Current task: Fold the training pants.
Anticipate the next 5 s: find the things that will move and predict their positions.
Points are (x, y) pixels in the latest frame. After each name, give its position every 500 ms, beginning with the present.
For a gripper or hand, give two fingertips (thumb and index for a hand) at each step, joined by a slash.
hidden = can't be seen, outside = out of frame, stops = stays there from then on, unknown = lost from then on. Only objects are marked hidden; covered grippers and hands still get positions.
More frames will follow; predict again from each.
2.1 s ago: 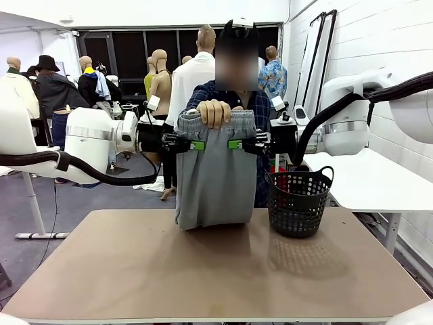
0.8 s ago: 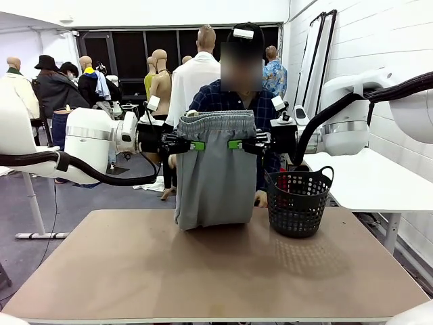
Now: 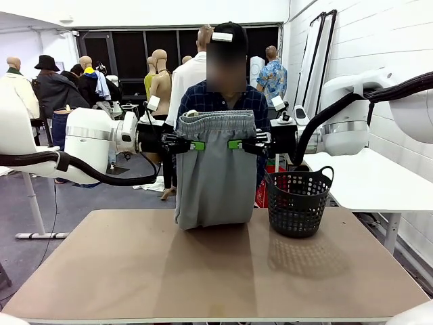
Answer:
hand on the left: (194, 196)/(191, 205) (194, 190)/(191, 200) (194, 190)/(191, 200) (194, 190)/(191, 200) (194, 190)/(192, 200) (196, 189)/(193, 198) (197, 186)/(194, 194) (197, 181)/(194, 188) (197, 175)/(194, 183) (196, 173)/(193, 180) (195, 170)/(192, 178)
hand on the right: (236, 194)/(239, 203) (235, 190)/(237, 198) (235, 190)/(237, 198) (235, 190)/(237, 198) (235, 190)/(237, 198) (235, 189)/(238, 198) (236, 186)/(239, 194) (238, 179)/(241, 187) (239, 174)/(242, 181) (239, 171)/(242, 179) (239, 169)/(242, 177)

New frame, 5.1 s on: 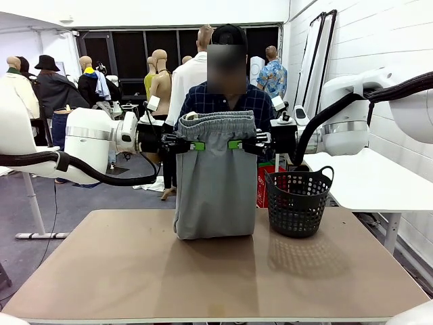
hand on the left: (195, 170)/(192, 177) (195, 170)/(192, 177) (195, 170)/(192, 177) (195, 170)/(192, 177) (195, 170)/(192, 177) (195, 170)/(192, 177) (195, 169)/(192, 176) (194, 166)/(192, 172) (194, 161)/(191, 166) (194, 154)/(191, 158) (194, 140)/(191, 142)
hand on the right: (239, 169)/(242, 176) (239, 169)/(242, 176) (239, 169)/(242, 176) (239, 169)/(242, 176) (239, 170)/(242, 178) (239, 169)/(242, 176) (239, 168)/(242, 175) (239, 164)/(242, 171) (239, 159)/(242, 165) (239, 153)/(242, 157) (237, 139)/(240, 141)

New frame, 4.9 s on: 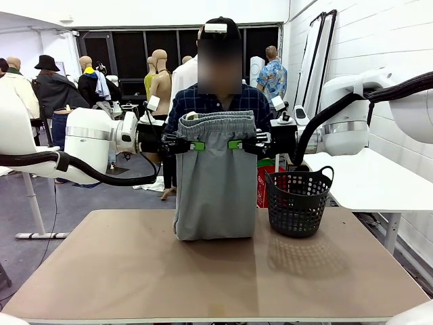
grey training pants: (216, 175) (216, 179) (216, 182) stops
hand on the left: (194, 146)/(191, 148) (195, 117)/(190, 117) (195, 112)/(189, 110) (195, 115)/(188, 114) (194, 115)/(186, 115) (199, 111)/(191, 112) (224, 108)/(215, 107) (227, 112)/(216, 125) (222, 119)/(216, 127) (222, 119)/(218, 126) (223, 119)/(220, 126)
hand on the right: (237, 145)/(240, 148) (233, 116)/(238, 115) (230, 110)/(230, 99) (227, 116)/(233, 119) (224, 123)/(234, 133) (222, 129)/(232, 136) (223, 127)/(229, 136) (222, 119)/(225, 130) (232, 123)/(231, 131) (254, 150)/(259, 157) (269, 171)/(276, 178)

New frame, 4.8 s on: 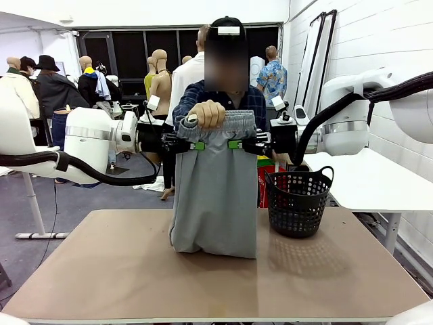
hand on the right: (267, 166)/(276, 173) (271, 178)/(277, 186) (267, 185)/(271, 194) (259, 188)/(261, 198) (254, 190)/(254, 200) (253, 190)/(253, 200) (252, 190)/(251, 200) stops
robot's left gripper: (205, 146)/(205, 145) (204, 146)/(205, 145) (204, 146)/(205, 145) (204, 146)/(205, 145) (205, 146)/(205, 146) (204, 150)/(205, 144) (199, 152)/(202, 142) (198, 152)/(201, 141) (196, 150)/(198, 139) (187, 151)/(187, 140) (179, 150)/(178, 139)
robot's right gripper: (229, 143)/(229, 144) (229, 143)/(229, 144) (229, 143)/(229, 144) (229, 143)/(229, 144) (229, 143)/(229, 144) (230, 141)/(230, 148) (233, 140)/(233, 149) (232, 139)/(233, 149) (235, 137)/(235, 147) (242, 135)/(241, 145) (248, 138)/(246, 148)

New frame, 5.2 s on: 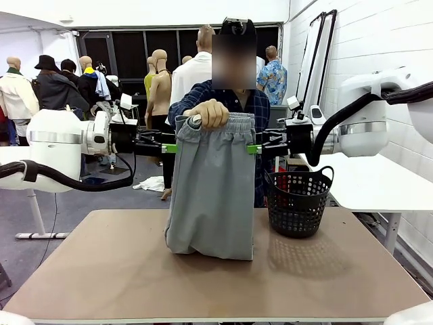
grey training pants: (212, 186) (214, 186) (215, 187) (215, 187) (216, 188) (216, 188) (217, 188) stops
hand on the left: (226, 117)/(223, 125) (229, 117)/(227, 125) (230, 118)/(228, 125) (231, 118)/(229, 125) (232, 118)/(230, 125) stops
robot's left gripper: (176, 148)/(175, 137) (176, 147)/(172, 136) (178, 148)/(174, 138) (182, 149)/(181, 139) (187, 151)/(186, 140) (191, 149)/(187, 139) (194, 149)/(191, 138) (197, 151)/(196, 140) (197, 153)/(198, 141) (200, 155)/(201, 143) (205, 152)/(207, 141)
robot's right gripper: (250, 139)/(248, 148) (254, 136)/(251, 145) (254, 137)/(251, 146) (254, 139)/(250, 147) (253, 139)/(250, 148) (252, 139)/(250, 147) (250, 140)/(250, 147) (248, 140)/(249, 147) (245, 142)/(247, 149) (244, 140)/(246, 148) (239, 143)/(240, 151)

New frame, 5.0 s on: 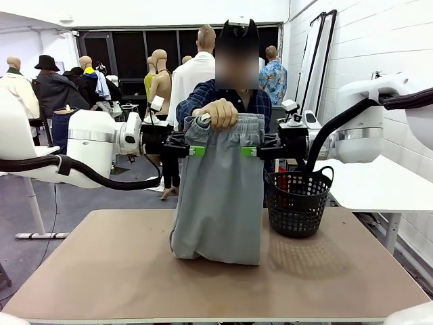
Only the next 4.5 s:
hand on the left: (235, 118)/(233, 125) (236, 118)/(233, 124) (236, 117)/(233, 124) (235, 116)/(233, 123) (234, 116)/(232, 123) (234, 116)/(233, 122) (234, 117)/(236, 121) (235, 112)/(233, 103) (227, 121)/(218, 108) (210, 144)/(208, 150)
robot's left gripper: (205, 152)/(207, 141) (211, 154)/(212, 146) (214, 144)/(214, 137) (216, 145)/(215, 141) stops
robot's right gripper: (239, 143)/(240, 151) (236, 142)/(235, 150) (236, 140)/(233, 148) (236, 138)/(233, 144) stops

